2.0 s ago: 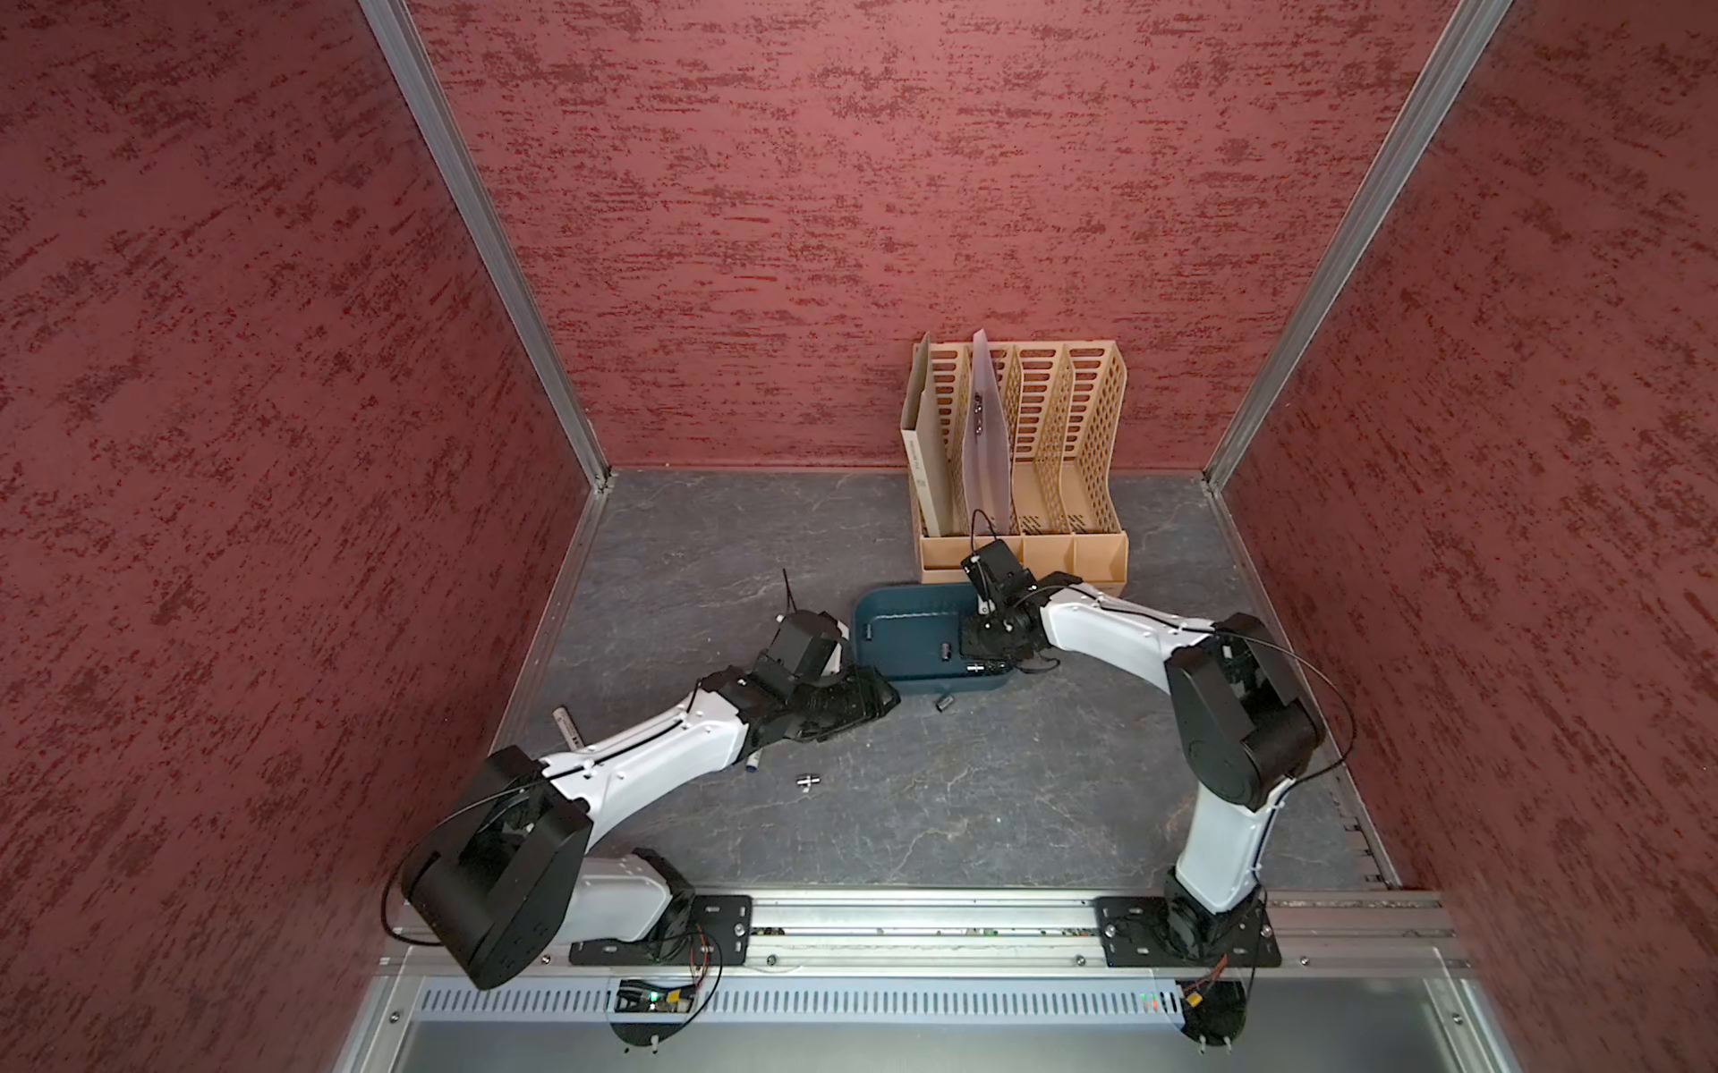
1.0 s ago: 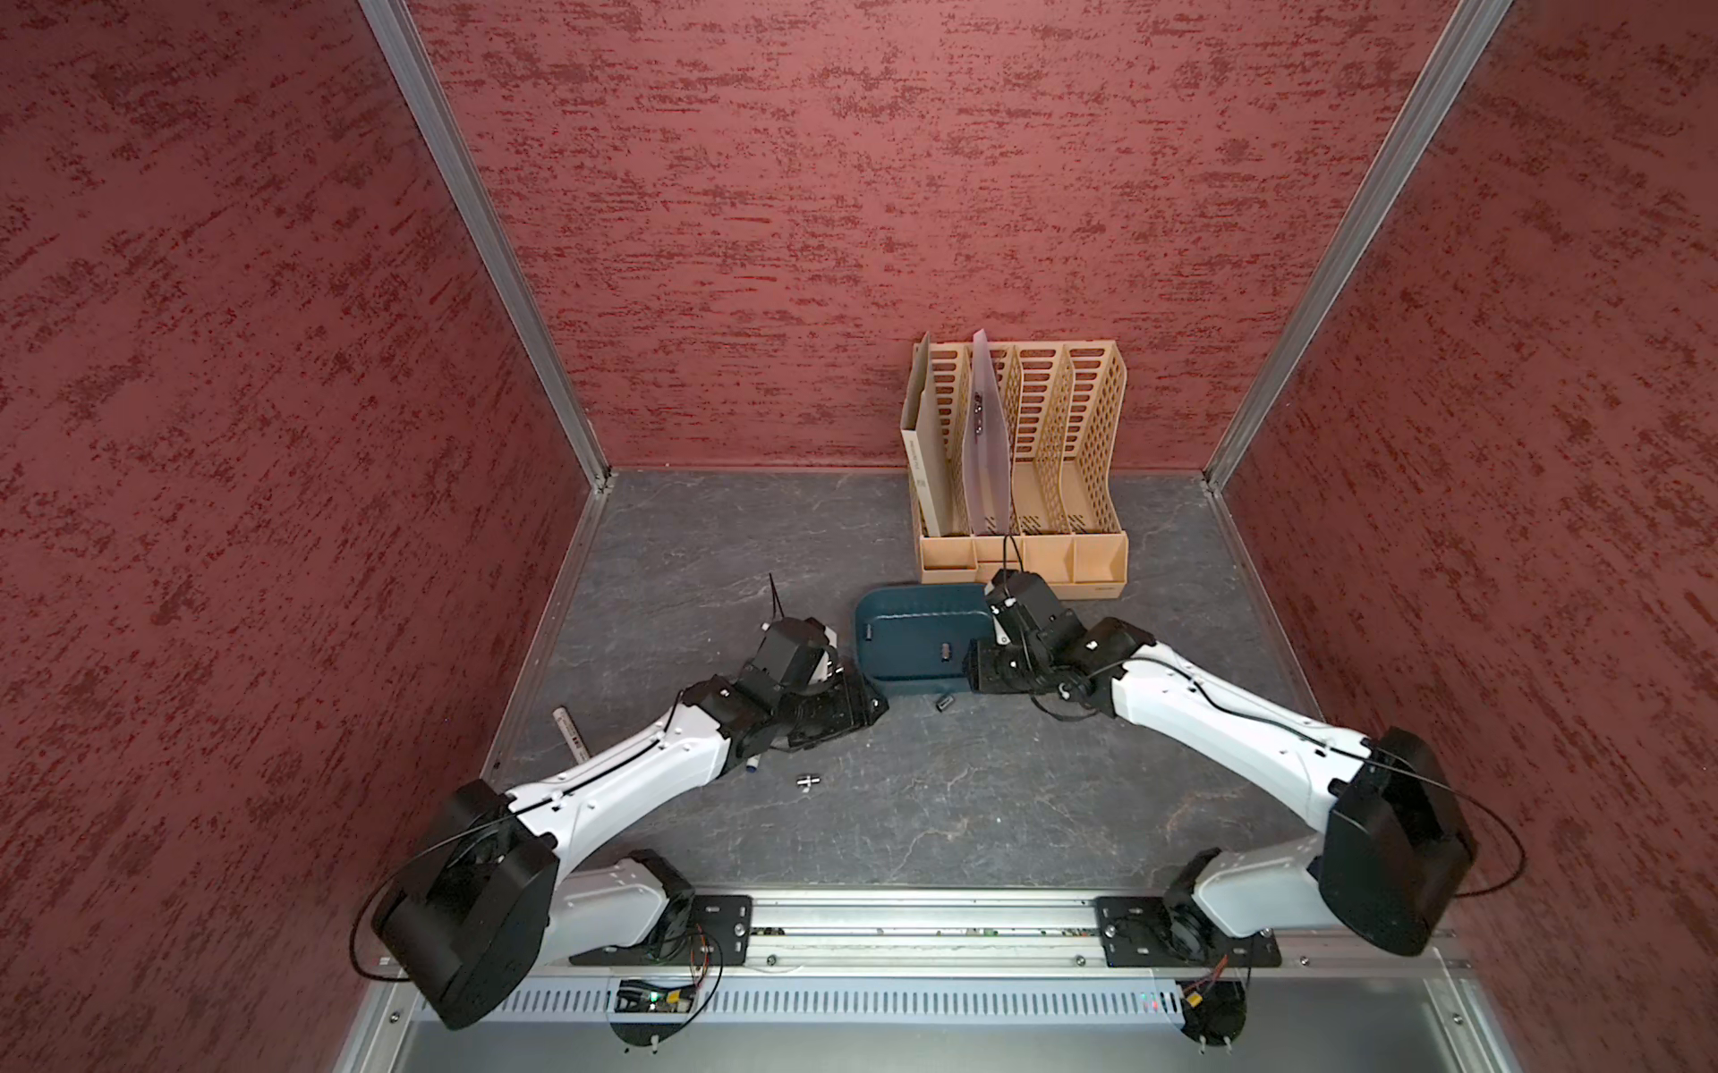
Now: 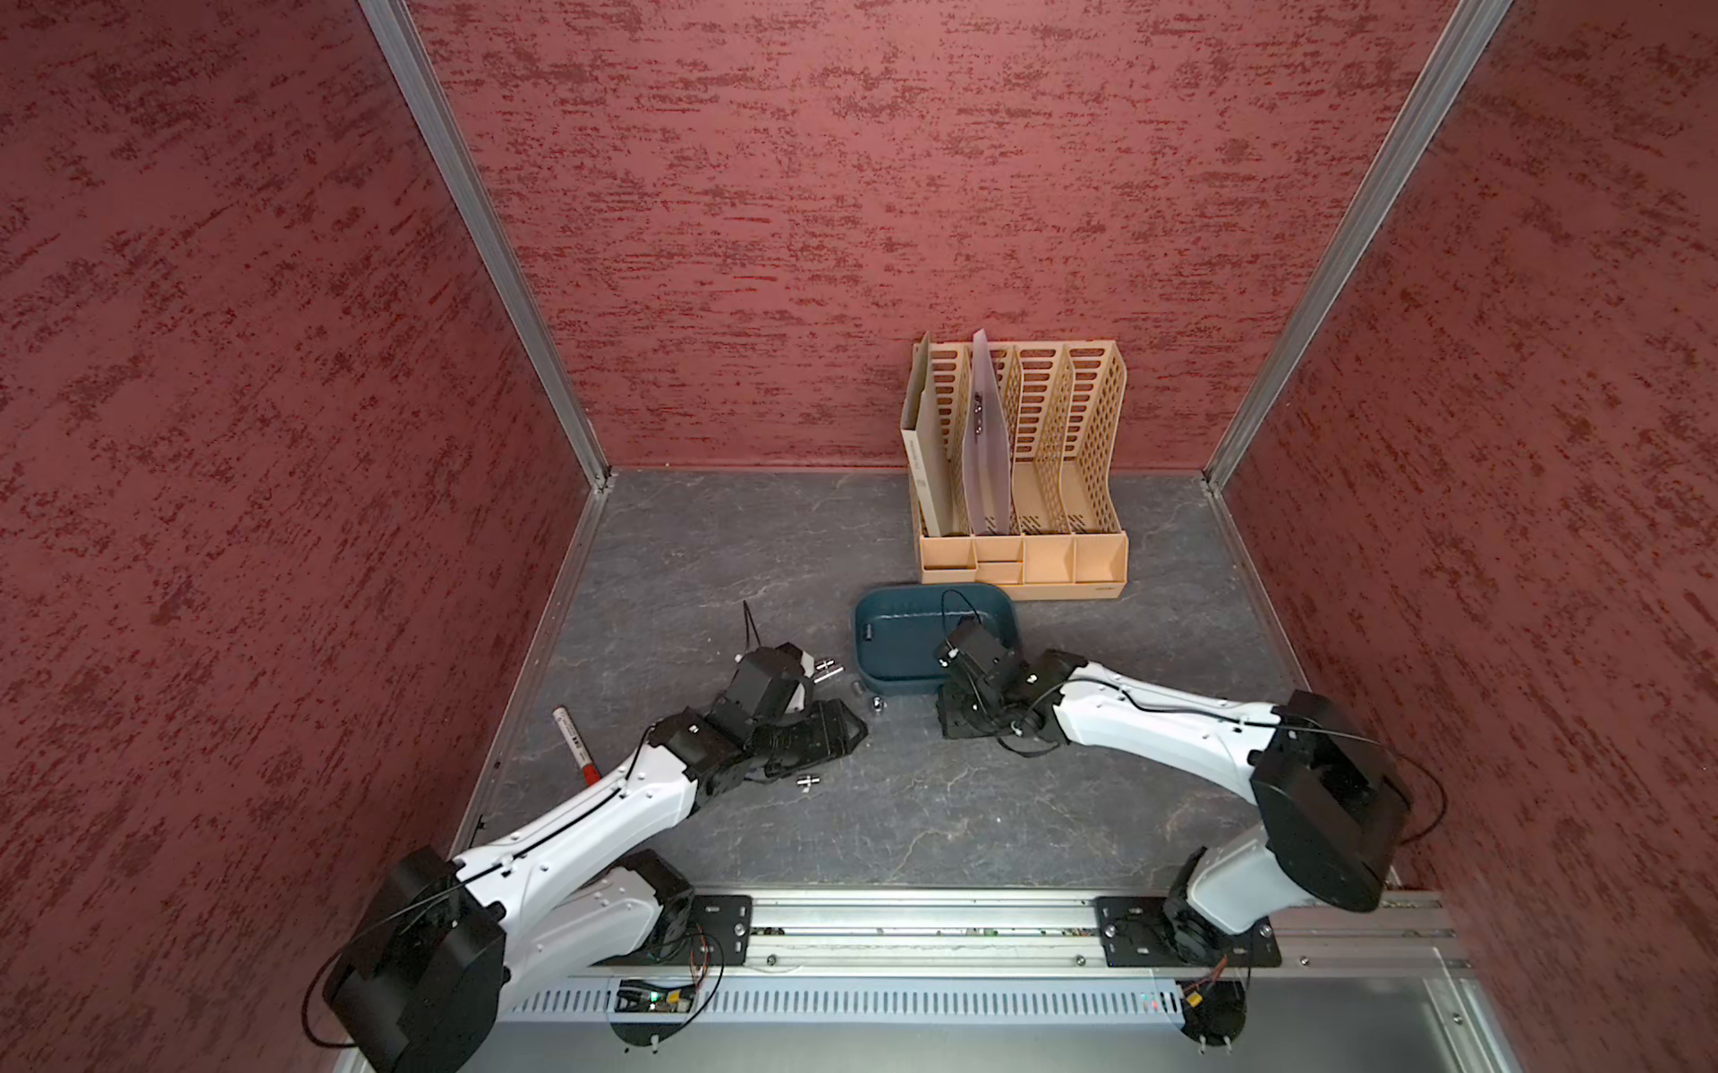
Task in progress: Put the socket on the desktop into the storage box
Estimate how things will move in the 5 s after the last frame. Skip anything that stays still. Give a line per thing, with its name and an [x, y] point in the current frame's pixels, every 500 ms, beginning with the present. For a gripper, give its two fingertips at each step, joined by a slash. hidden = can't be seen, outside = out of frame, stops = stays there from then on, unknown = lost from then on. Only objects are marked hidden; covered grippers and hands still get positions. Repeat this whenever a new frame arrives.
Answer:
robot's left gripper: [828, 745]/[866, 731] [826, 745]/[864, 732] [824, 746]/[862, 732] [822, 749]/[859, 735] [822, 748]/[859, 734] [822, 749]/[859, 734] [840, 727]/[877, 712] [861, 696]/[897, 681] [874, 675]/[909, 660] [871, 674]/[907, 658] [863, 685]/[899, 669]
robot's right gripper: [941, 714]/[974, 712] [935, 711]/[969, 710] [928, 705]/[960, 706] [932, 703]/[958, 704] [936, 703]/[955, 704] [942, 712]/[961, 712] [951, 703]/[970, 703] [956, 651]/[975, 652] [970, 637]/[988, 639] [968, 628]/[985, 630] [963, 624]/[985, 627]

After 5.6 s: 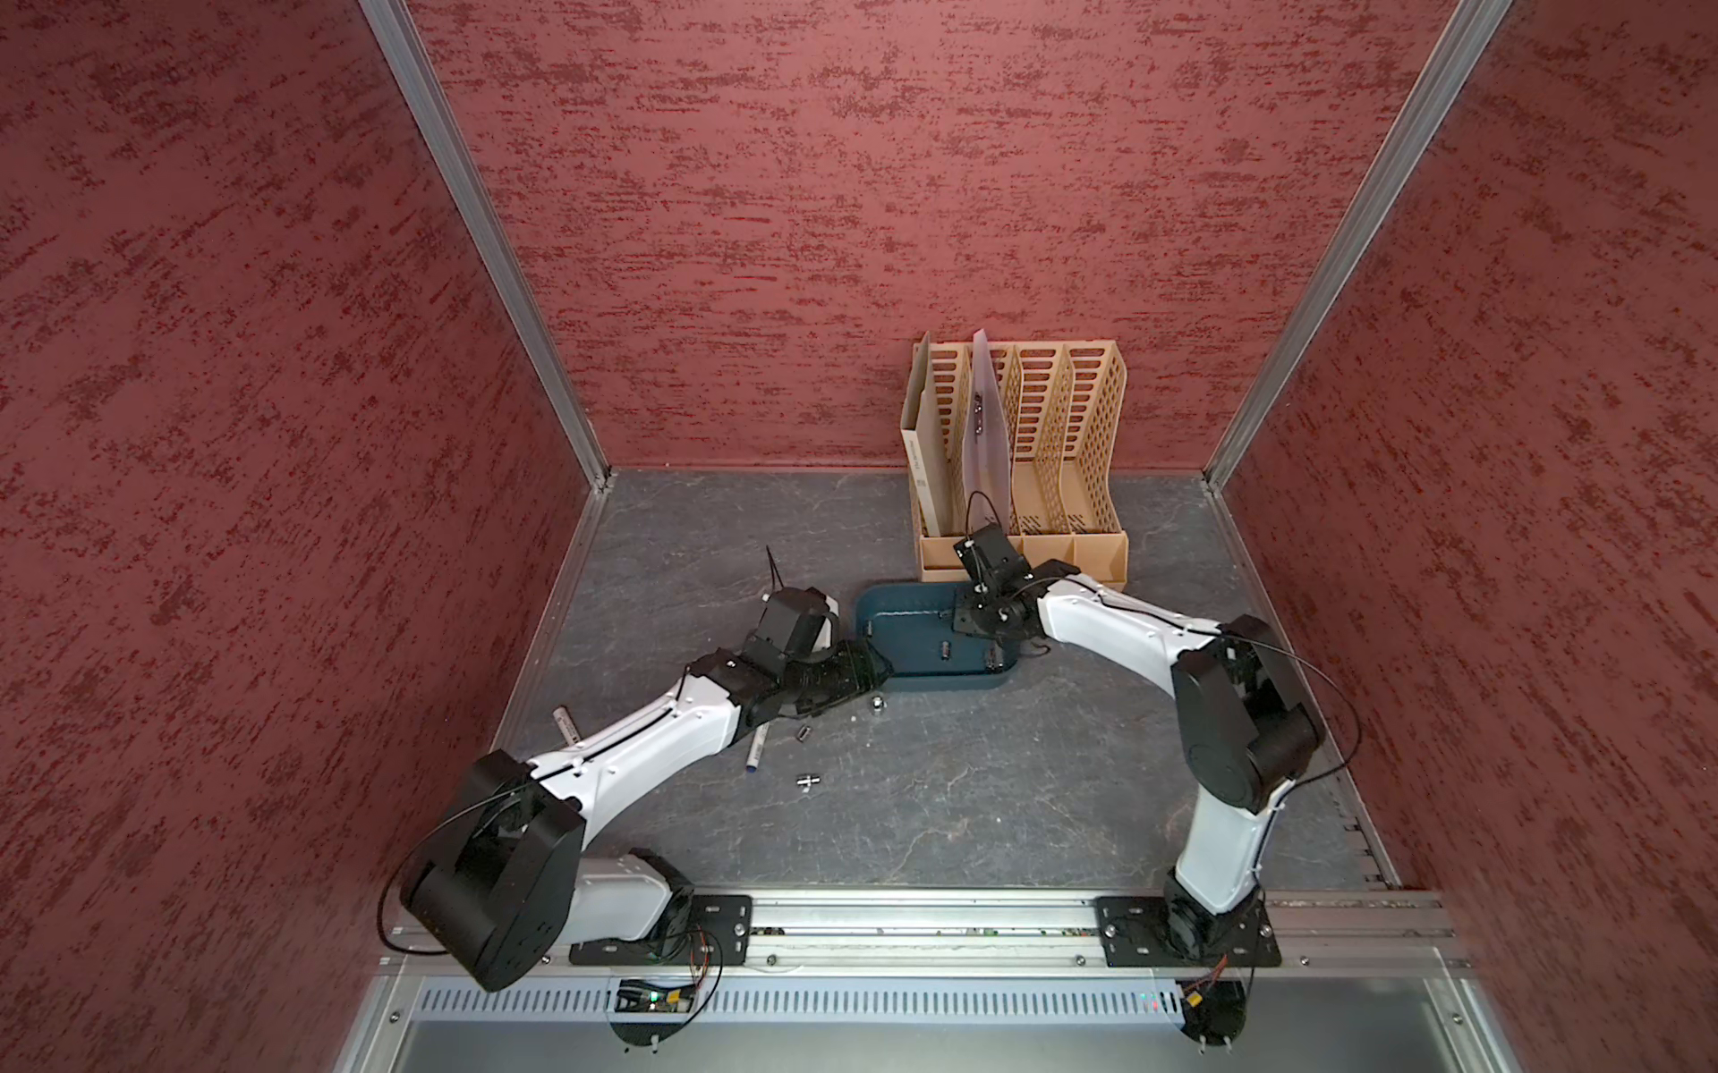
robot's left gripper: [855, 686]/[891, 670] [822, 715]/[861, 697] [786, 756]/[828, 737] [779, 783]/[822, 767] [780, 791]/[822, 778] [792, 787]/[827, 778] [799, 785]/[819, 781] [808, 772]/[828, 768] [836, 725]/[856, 721] [864, 678]/[883, 674] [893, 639]/[911, 635]
robot's right gripper: [960, 615]/[986, 619] [948, 639]/[974, 639] [933, 692]/[956, 686] [908, 758]/[926, 745] [906, 768]/[923, 754] [908, 769]/[925, 757] [908, 769]/[926, 757] [908, 766]/[926, 755] [922, 733]/[942, 724] [950, 703]/[972, 699] [960, 691]/[982, 689]

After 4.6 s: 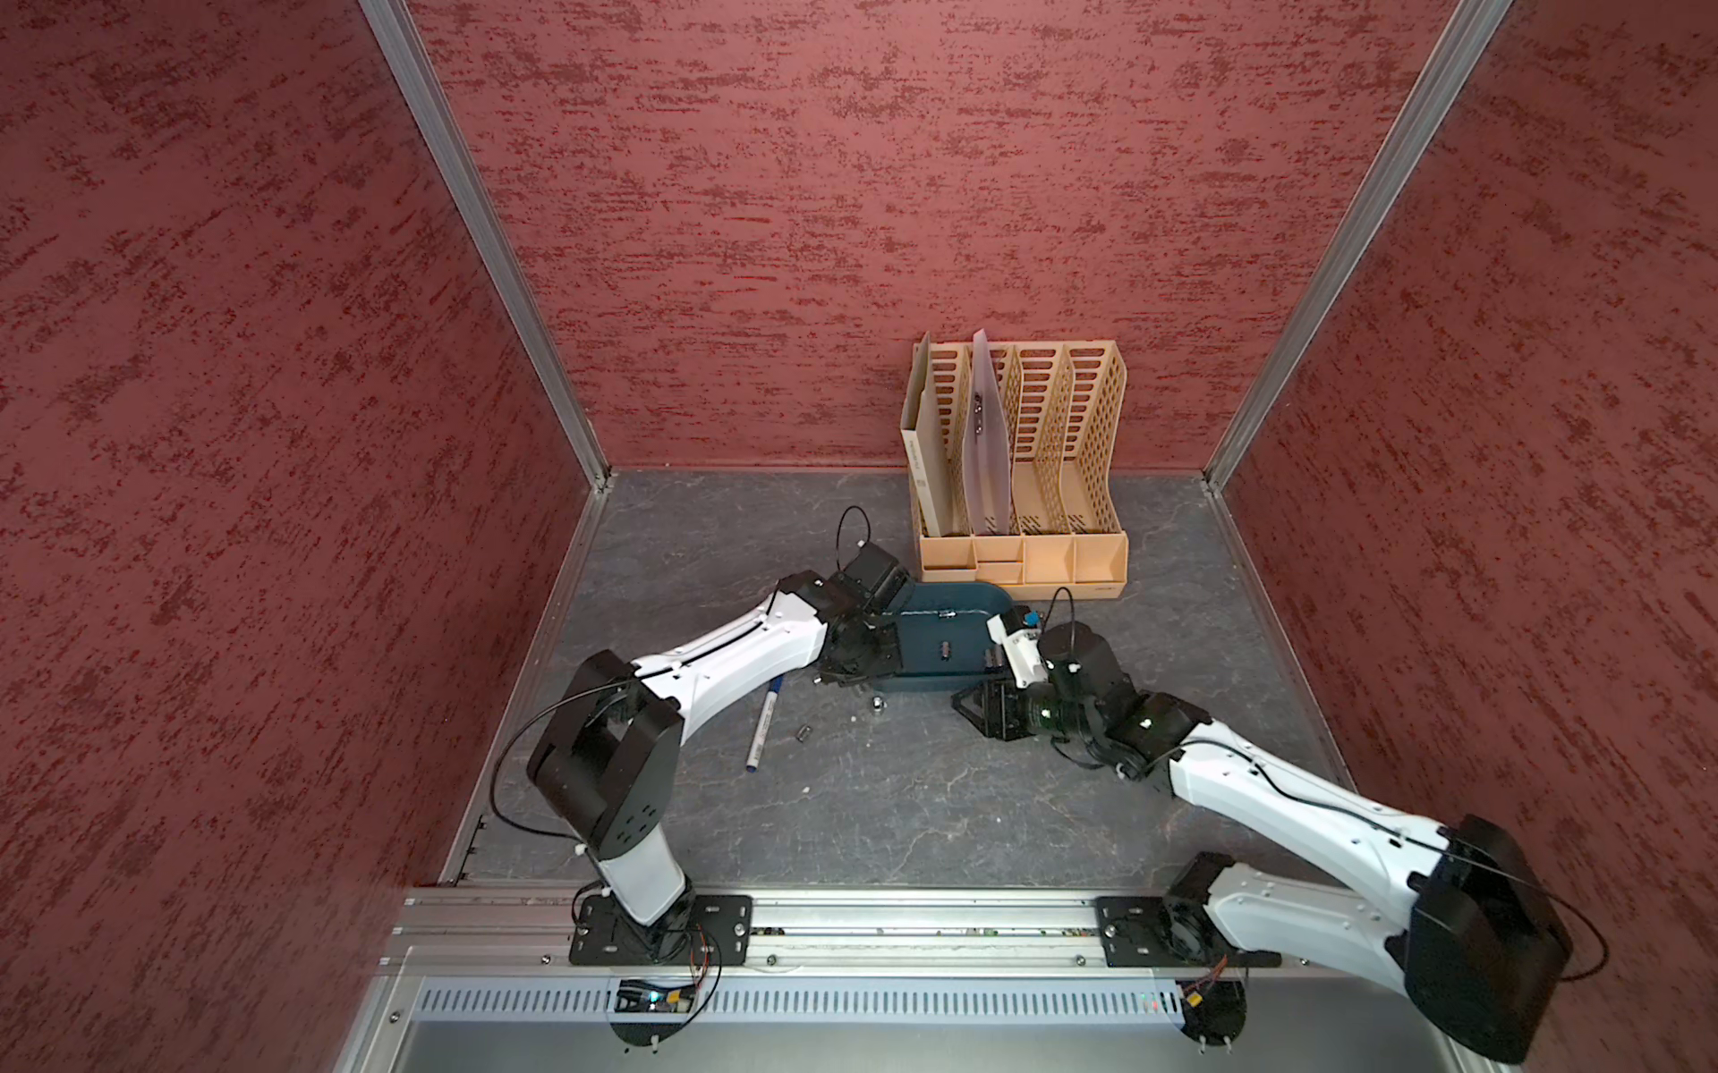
robot's left gripper: [868, 672]/[887, 669] [896, 637]/[914, 633] [904, 627]/[922, 624] [904, 633]/[921, 630] [897, 631]/[928, 626] [891, 620]/[925, 614] [870, 665]/[906, 661] [861, 706]/[897, 703] stops

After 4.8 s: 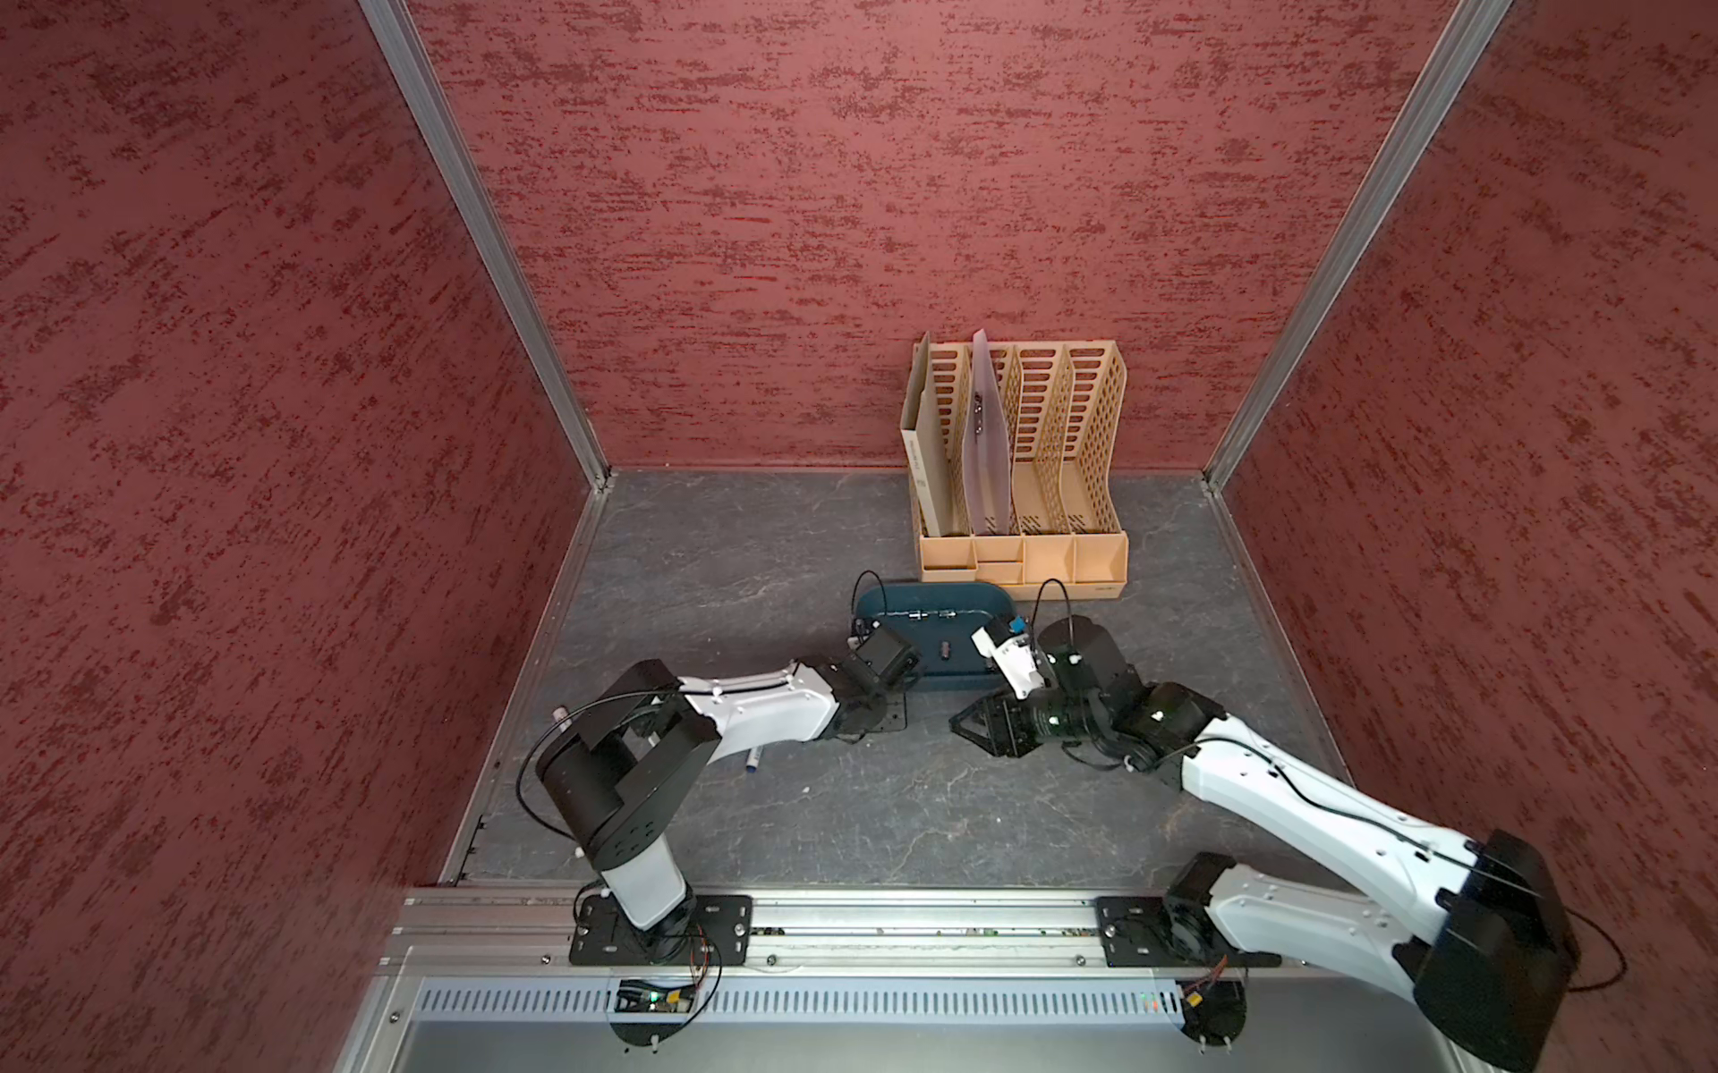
robot's left gripper: [870, 710]/[893, 708] [876, 705]/[889, 704] [876, 700]/[889, 700] [874, 693]/[888, 693] [896, 660]/[909, 659] [907, 648]/[919, 646] [914, 638]/[927, 636] [917, 637]/[929, 635] [911, 638]/[932, 636] [909, 636]/[935, 634] [890, 646]/[920, 643]
robot's right gripper: [950, 726]/[970, 717] [950, 725]/[970, 716] [949, 726]/[969, 717] [948, 720]/[968, 712] [954, 711]/[974, 704] [967, 693]/[988, 690] stops

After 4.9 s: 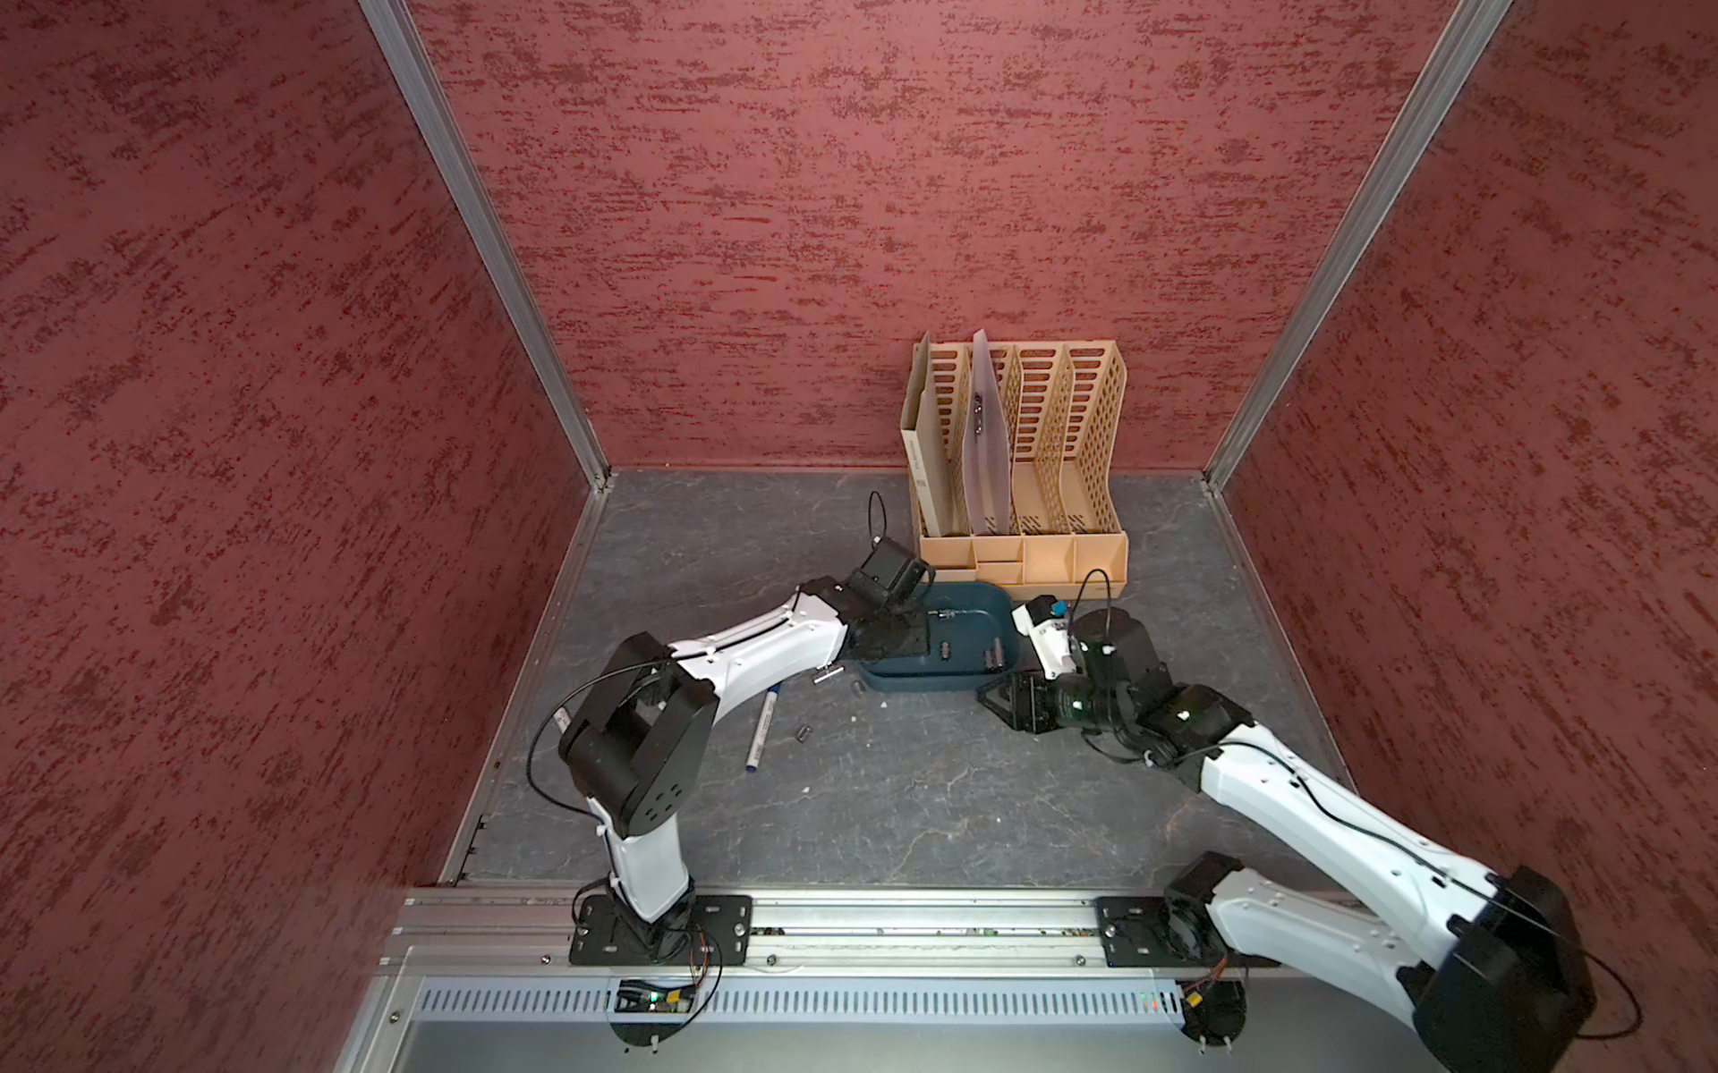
robot's left gripper: [897, 638]/[927, 636] [852, 671]/[884, 667] [814, 711]/[847, 704] [788, 749]/[825, 735] [790, 753]/[825, 739] [802, 736]/[832, 723] [806, 728]/[832, 719] [812, 724]/[825, 720] [812, 725]/[825, 722] [826, 698]/[839, 694] [856, 658]/[869, 654]
robot's right gripper: [976, 695]/[998, 692] [941, 705]/[962, 698] [904, 720]/[924, 710] [888, 727]/[908, 716] [891, 729]/[910, 718] [896, 731]/[916, 719] [899, 730]/[920, 719] [902, 732]/[922, 721] [902, 730]/[922, 719] [911, 715]/[932, 705] [934, 688]/[956, 681]

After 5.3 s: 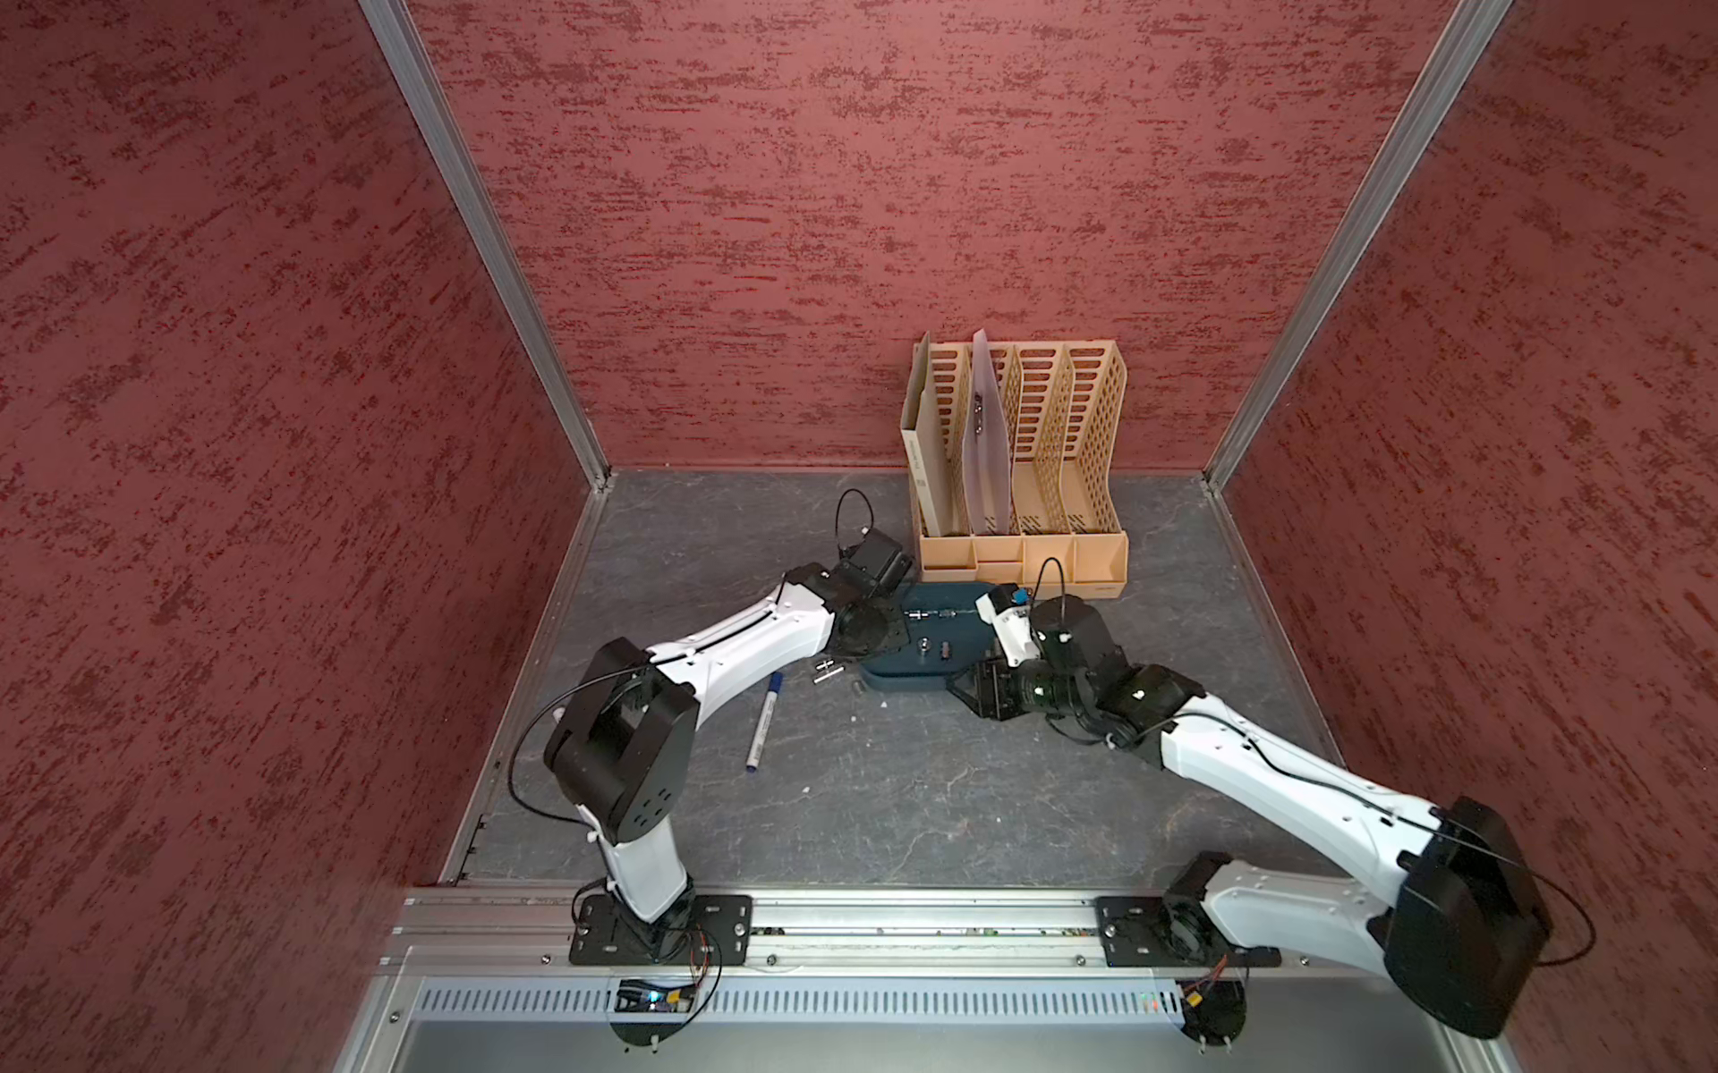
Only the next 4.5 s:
robot's left gripper: [878, 644]/[891, 640] [894, 633]/[906, 630] [898, 634]/[911, 631] [893, 635]/[917, 630] [889, 625]/[916, 620] [867, 643]/[897, 637] [821, 668]/[856, 658] [807, 684]/[847, 670] stops

